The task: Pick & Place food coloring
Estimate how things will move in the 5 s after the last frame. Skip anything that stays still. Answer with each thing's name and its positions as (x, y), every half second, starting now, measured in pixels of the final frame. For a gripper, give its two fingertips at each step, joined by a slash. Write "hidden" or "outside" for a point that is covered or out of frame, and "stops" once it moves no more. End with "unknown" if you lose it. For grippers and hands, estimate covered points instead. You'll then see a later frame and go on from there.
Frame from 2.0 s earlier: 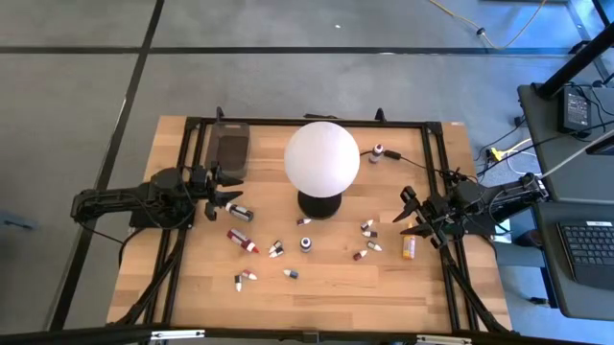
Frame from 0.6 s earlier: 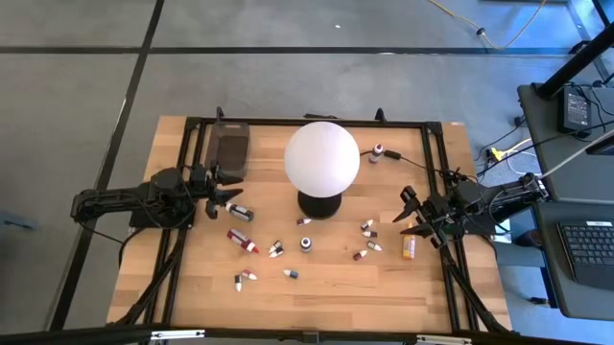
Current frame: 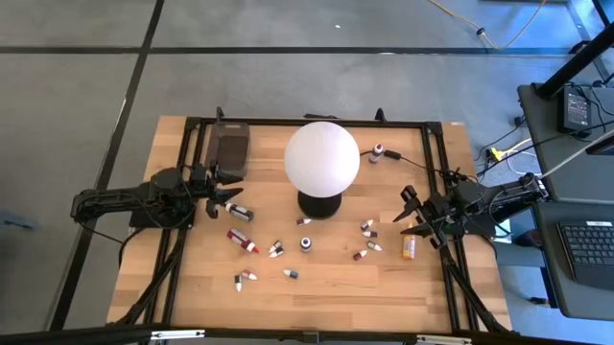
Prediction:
robot's left gripper: (244, 180)/(243, 189) (244, 179)/(244, 192) (240, 174)/(240, 188) (246, 179)/(247, 192) (247, 187)/(248, 197) (232, 194)/(233, 202) (229, 200)/(229, 209) stops
robot's right gripper: (399, 232)/(393, 221) (387, 211)/(385, 200) stops

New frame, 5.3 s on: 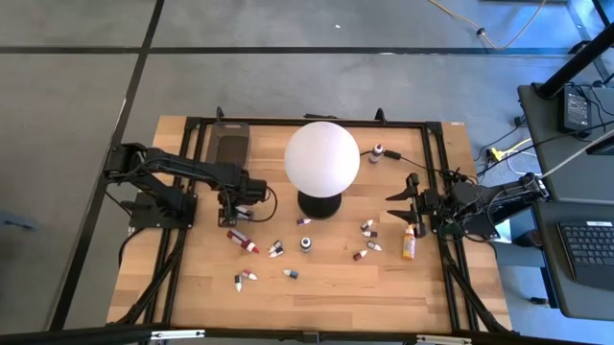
large black food coloring bottle: (240, 212) (240, 212) hidden hidden hidden hidden hidden (276, 229) (267, 214) (255, 195) (243, 175)
robot's left gripper: (230, 199)/(229, 212) (228, 200)/(227, 213) (227, 205)/(225, 214) (224, 203)/(223, 209) (216, 191)/(215, 199) (220, 199)/(220, 207) (258, 220)/(257, 228) (274, 212)/(271, 217) (273, 187)/(267, 185) (258, 170)/(251, 168) (249, 163)/(242, 162)

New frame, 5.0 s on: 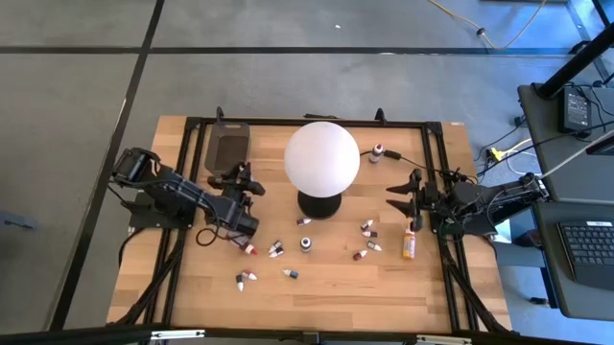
large black food coloring bottle: (243, 175) (244, 177) (243, 166) (239, 164) (243, 173) (247, 180) (247, 181) (247, 181) (264, 201) (275, 219) (277, 229)
large red food coloring bottle: (241, 241) (240, 244) (243, 241) (242, 241) (241, 245) (240, 251) (240, 251) (240, 251) (239, 255) stops
robot's left gripper: (249, 163)/(242, 162) (251, 164)/(244, 164) (250, 150)/(244, 151) (247, 151)/(240, 152) (254, 164)/(247, 164) (254, 168)/(247, 168) (256, 173)/(248, 172) (257, 172)/(246, 172) (259, 184)/(249, 186) (255, 179)/(255, 187) (270, 201)/(276, 214)

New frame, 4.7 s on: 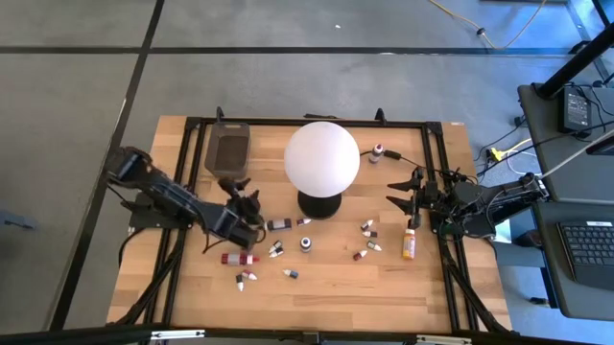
large red food coloring bottle: (239, 259) (239, 259) (239, 259) (239, 259) (237, 261) (230, 267) stops
robot's left gripper: (251, 179)/(259, 191) (273, 208)/(278, 222) (265, 218)/(267, 231) (266, 221)/(269, 234) (264, 222)/(267, 234) (264, 223)/(268, 236) (264, 222)/(268, 234) (269, 225)/(271, 237) (268, 226)/(269, 233) (267, 222)/(269, 230) (268, 218)/(271, 225)

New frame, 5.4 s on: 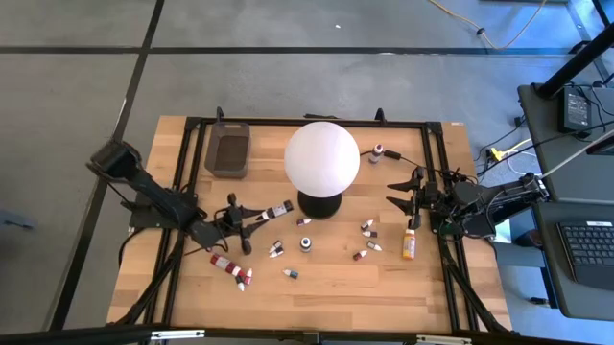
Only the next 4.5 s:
large black food coloring bottle: (276, 211) (272, 211) (249, 183) (239, 158) (229, 142) (221, 138) (221, 140) hidden hidden hidden
robot's left gripper: (266, 213)/(268, 220) (262, 209)/(263, 216) (239, 181)/(242, 188) (226, 148)/(231, 153) (219, 129)/(224, 133) (215, 132)/(220, 136) (211, 128)/(217, 133) (208, 122)/(214, 127) (207, 92)/(214, 99) (233, 152)/(236, 162)

